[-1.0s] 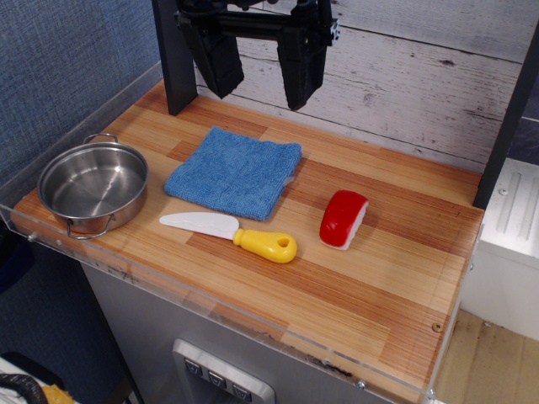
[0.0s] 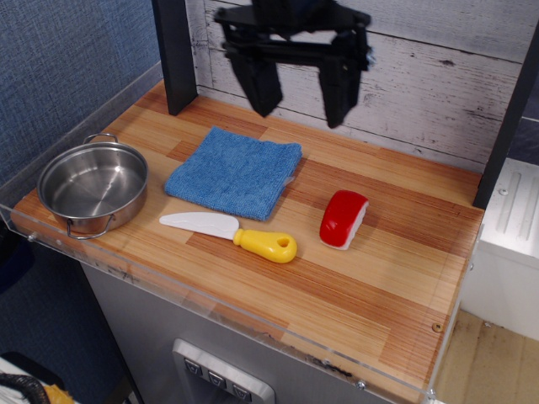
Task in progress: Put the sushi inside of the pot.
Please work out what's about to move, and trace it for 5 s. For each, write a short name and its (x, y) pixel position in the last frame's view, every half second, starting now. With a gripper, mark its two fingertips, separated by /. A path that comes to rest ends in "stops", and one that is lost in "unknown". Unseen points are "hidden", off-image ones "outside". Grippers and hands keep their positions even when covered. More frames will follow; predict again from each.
red and white sushi: (344, 220) (344, 220) (344, 220) (344, 220) (344, 221) (346, 223) (347, 193) (320, 129) (213, 74) (123, 77) (73, 104)
black robot gripper: (267, 114)/(335, 126) (294, 143)/(355, 159) (305, 176)/(361, 196) (314, 208)/(364, 228) (323, 219)/(371, 239) (330, 223)/(371, 240) (331, 192)/(374, 208) (302, 126)/(351, 142) (189, 72)/(251, 84) (100, 78)/(160, 87) (50, 108)/(107, 112)

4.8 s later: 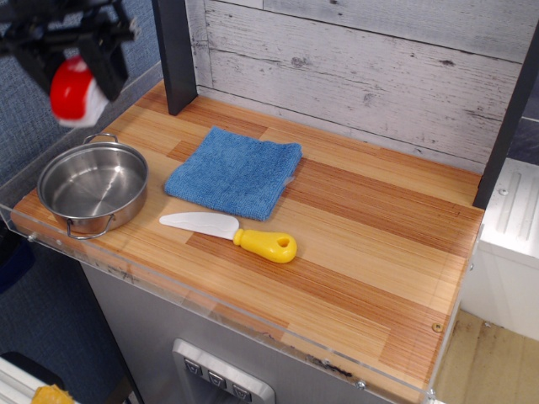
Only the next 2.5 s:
red and white sushi: (78, 92) (69, 120) (72, 142) (81, 170) (89, 183) (93, 189)
black robot gripper: (55, 94)/(114, 100) (46, 126)/(100, 128) (51, 149)/(101, 152) (62, 177)/(109, 180) (69, 188)/(115, 191) (73, 194)/(119, 197)

